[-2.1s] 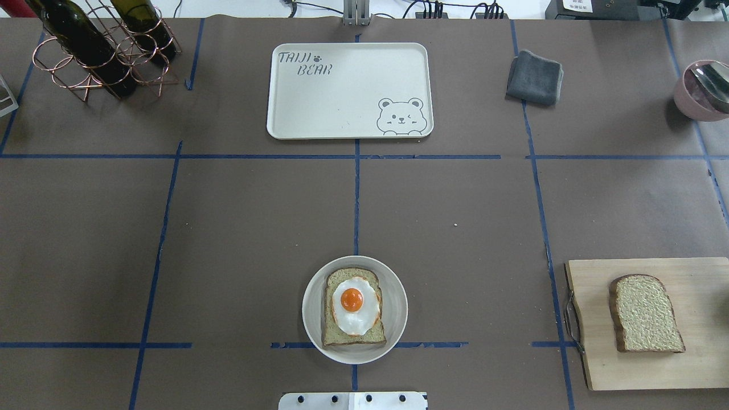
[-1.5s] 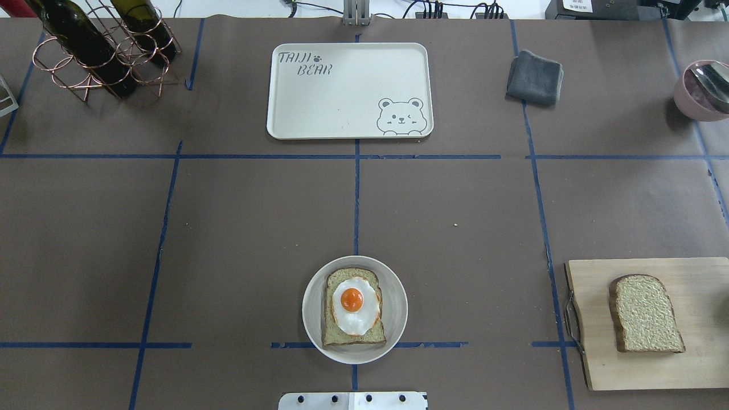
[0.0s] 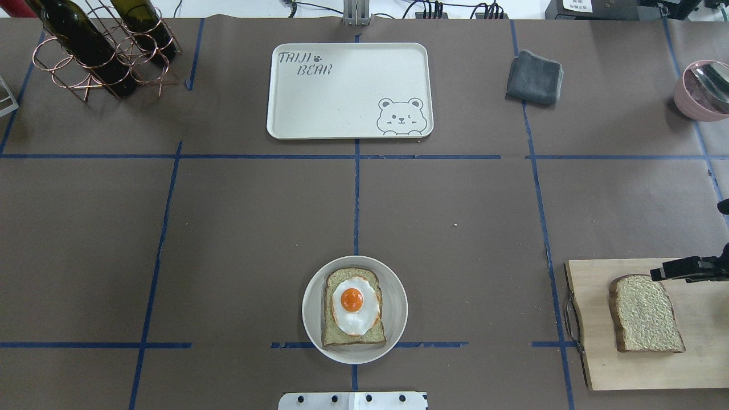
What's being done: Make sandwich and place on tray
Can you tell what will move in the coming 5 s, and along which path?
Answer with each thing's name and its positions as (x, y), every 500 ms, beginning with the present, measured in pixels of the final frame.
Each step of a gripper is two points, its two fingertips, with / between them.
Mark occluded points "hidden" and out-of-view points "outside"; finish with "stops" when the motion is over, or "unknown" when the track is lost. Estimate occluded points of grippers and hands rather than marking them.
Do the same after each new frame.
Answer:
plain bread slice: (646, 314) (646, 314) (646, 314) (647, 314) (645, 313) (641, 312) (543, 302) (445, 292) (370, 292) (352, 299) (353, 302)
robot's right gripper: (653, 275)/(686, 277) (651, 300)/(677, 304) (654, 305)/(678, 309) (658, 307)/(680, 311) (666, 310)/(671, 311) (661, 308)/(665, 308) (621, 296)/(623, 297) (490, 279)/(492, 280) (387, 289)/(390, 290) (380, 298)/(382, 299) (379, 298)/(384, 300)

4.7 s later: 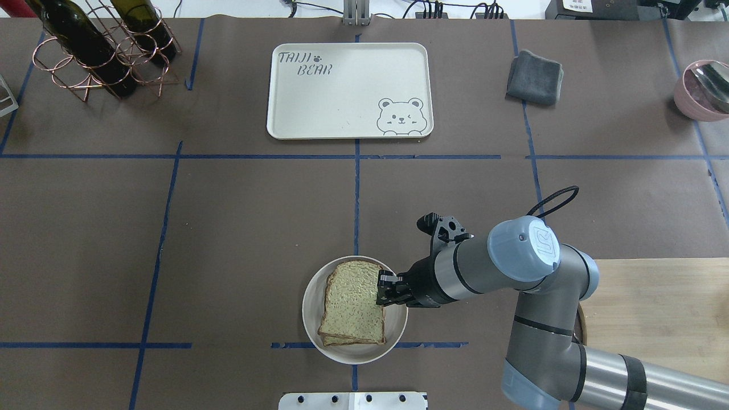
plain bread slice: (352, 302) (355, 302) (357, 302) (357, 302) (357, 302) (357, 302) (357, 302) (357, 302) (357, 302) (366, 293) (377, 283)
round white plate: (354, 310) (354, 310) (354, 310) (354, 310) (354, 310) (354, 310) (354, 310) (354, 310) (355, 310) (364, 302) (374, 293)
bread slice with fried egg: (353, 307) (353, 307) (353, 307) (353, 307) (353, 307) (353, 307) (353, 307) (353, 307) (354, 307) (364, 300) (374, 292)
robot's left gripper: outside outside outside (41, 168)/(77, 175) (197, 260)/(236, 256) (268, 309)/(295, 303) (286, 313)/(308, 308) (293, 321)/(310, 317) (302, 326)/(316, 323) (310, 326)/(321, 324) (322, 323)/(324, 322)
robot's right gripper: (379, 299)/(382, 300) (376, 293)/(391, 298) (370, 285)/(409, 298) (394, 275)/(434, 290) (454, 246)/(493, 266) (466, 235)/(504, 256) stops

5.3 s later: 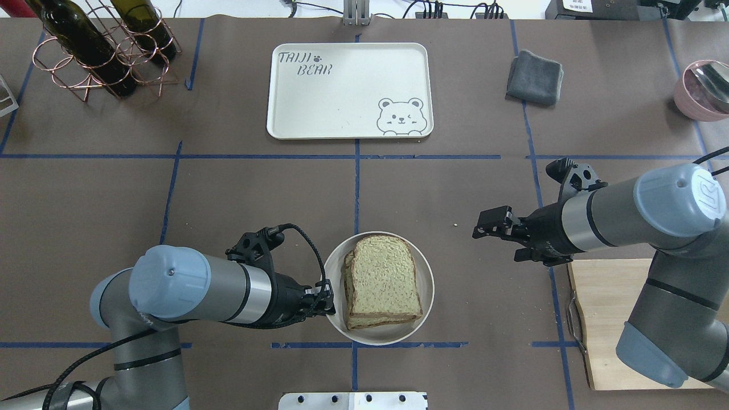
plain bread slice: (383, 278) (388, 191) (380, 108) (364, 86) (352, 74) stops
round white plate: (379, 288) (383, 204) (378, 122) (362, 99) (351, 85) stops
bread slice with fried egg: (379, 288) (383, 204) (376, 122) (360, 100) (350, 87) stops
robot's left gripper: (331, 309)/(333, 308) (352, 238)/(353, 236) (360, 158)/(360, 156) (345, 128)/(346, 127) (337, 123)/(338, 121) (332, 123)/(339, 107) (319, 121)/(327, 106) (252, 147)/(265, 136) (102, 155)/(119, 154) outside outside
robot's right gripper: (478, 234)/(515, 255) (555, 236)/(588, 256) (605, 238)/(638, 257) (607, 238)/(640, 257) (608, 238)/(641, 257) (607, 238)/(640, 256) (610, 234)/(642, 252) (658, 212)/(689, 231) (723, 191)/outside outside outside

